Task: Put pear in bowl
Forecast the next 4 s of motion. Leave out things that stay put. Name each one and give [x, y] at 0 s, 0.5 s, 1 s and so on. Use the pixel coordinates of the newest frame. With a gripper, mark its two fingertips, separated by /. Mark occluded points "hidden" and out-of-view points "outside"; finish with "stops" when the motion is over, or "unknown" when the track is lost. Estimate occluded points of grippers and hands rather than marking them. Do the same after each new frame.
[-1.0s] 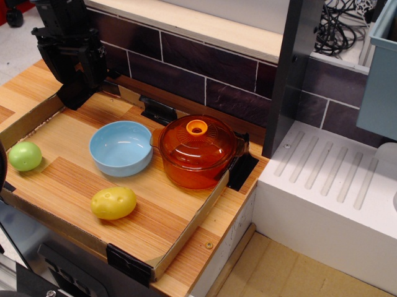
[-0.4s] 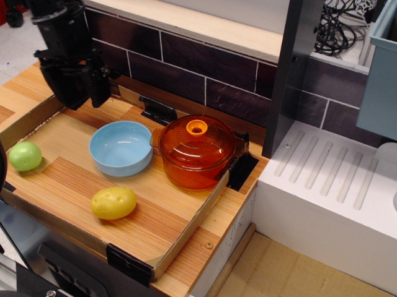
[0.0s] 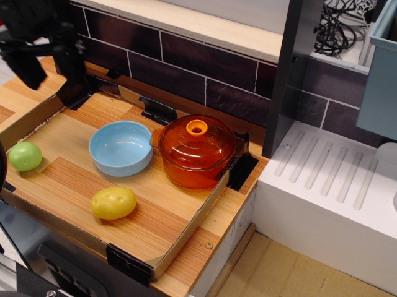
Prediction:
green pear: [25, 156] [25, 156] [25, 156] [28, 155] [31, 155] [55, 138] [98, 117] [114, 130] [112, 145]
black robot gripper: [35, 88]/[77, 84] [12, 110]/[53, 105] [0, 138]/[35, 134] [7, 157]/[41, 153] [17, 175]/[50, 173] [42, 158]/[73, 157] [84, 136]/[116, 137] [79, 121]/[112, 122] [42, 89]/[81, 90]

